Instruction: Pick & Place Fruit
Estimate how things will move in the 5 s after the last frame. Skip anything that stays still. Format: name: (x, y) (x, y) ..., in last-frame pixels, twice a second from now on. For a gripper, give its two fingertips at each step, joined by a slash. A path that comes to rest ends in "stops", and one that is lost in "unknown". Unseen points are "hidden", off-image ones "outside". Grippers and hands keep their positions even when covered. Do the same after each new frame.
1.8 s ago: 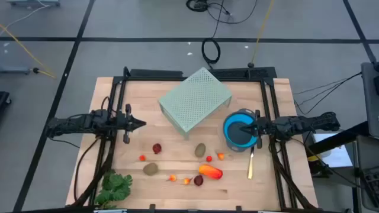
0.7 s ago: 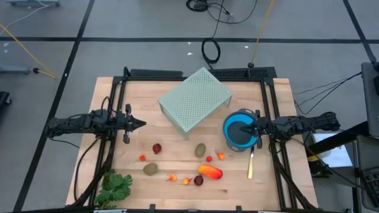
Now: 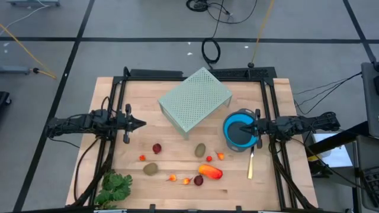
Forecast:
robot's right gripper: (240, 129)/(240, 129) (240, 128)/(240, 127) (243, 123)/(243, 122) (242, 117)/(242, 117) (237, 117)/(237, 117) (245, 121)/(245, 121) (261, 123)/(262, 123) (261, 125)/(264, 120) (259, 125)/(266, 118) (259, 126)/(267, 121) (256, 126)/(264, 122)

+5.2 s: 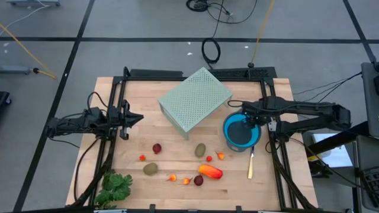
blue and grey colander: (242, 130) (242, 130) (241, 130) (240, 130) (239, 131) (238, 131) (237, 133) (235, 143) (228, 147) (224, 147) (219, 145)
robot's right gripper: (253, 125)/(261, 122) (252, 126)/(260, 124) (254, 125)/(256, 124) (256, 125)/(257, 124) (255, 126)/(255, 126) (254, 128)/(254, 128) (251, 129)/(251, 129) (248, 136)/(248, 136) (238, 140)/(238, 140) (236, 139)/(236, 139) (231, 135)/(231, 134)

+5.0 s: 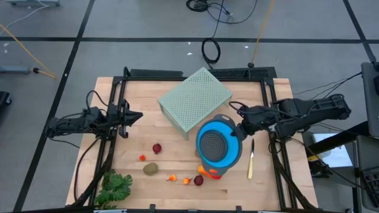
blue and grey colander: (219, 145) (220, 139) (221, 126) (220, 115) (217, 110) (214, 108) stops
robot's left gripper: (143, 114)/(142, 115) (142, 112)/(142, 113) (144, 111)/(144, 112) (149, 110)/(149, 111) (150, 112)/(150, 112) (152, 109)/(152, 110) (164, 106)/(164, 106) (172, 110)/(173, 111) (173, 112)/(173, 113) stops
robot's right gripper: (231, 135)/(231, 134) (234, 127)/(234, 126) (235, 114)/(236, 114) (236, 104)/(236, 104) (229, 97)/(230, 96) (227, 95)/(228, 95) (227, 94)/(228, 94) (226, 93)/(226, 93) stops

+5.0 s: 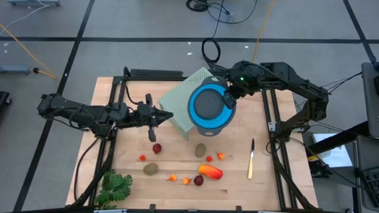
blue and grey colander: (212, 106) (209, 101) (204, 99) (199, 95) (195, 88) (194, 85) (194, 86) (194, 87) (193, 86) (191, 85) (181, 76)
robot's left gripper: (173, 113)/(173, 114) (173, 112)/(173, 113) (173, 108)/(174, 113) (168, 91)/(173, 102) (165, 80)/(176, 90) (172, 78)/(184, 87) (175, 81)/(183, 87) (179, 83)/(180, 83) (179, 82)/(179, 83) (173, 76)/(173, 77) (162, 69)/(162, 69)
robot's right gripper: (225, 92)/(225, 92) (225, 88)/(225, 88) (216, 89)/(216, 89) (216, 79)/(217, 78) (211, 74)/(211, 73) (211, 74)/(211, 74) (210, 75)/(210, 75) (209, 76)/(210, 76) (208, 79)/(209, 78) (207, 83)/(211, 78) (215, 85)/(219, 80)

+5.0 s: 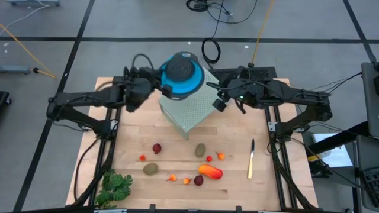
blue and grey colander: (181, 76) (177, 83) (179, 88) (180, 93) (182, 96) (185, 97) (188, 98) (188, 97) (188, 97) (189, 98) (190, 100)
robot's left gripper: (162, 69)/(162, 69) (161, 75)/(161, 75) (164, 85)/(165, 85) (166, 88)/(166, 88) (169, 91)/(169, 91) (169, 88)/(169, 88) (173, 90)/(173, 90) (173, 88)/(173, 88) (174, 89)/(175, 89) stops
robot's right gripper: (215, 85)/(219, 80) (229, 94)/(230, 90) (236, 102)/(236, 102) (244, 105)/(244, 105) (249, 108)/(249, 108) (249, 112)/(249, 112) (249, 116)/(249, 116) (249, 119)/(249, 119) stops

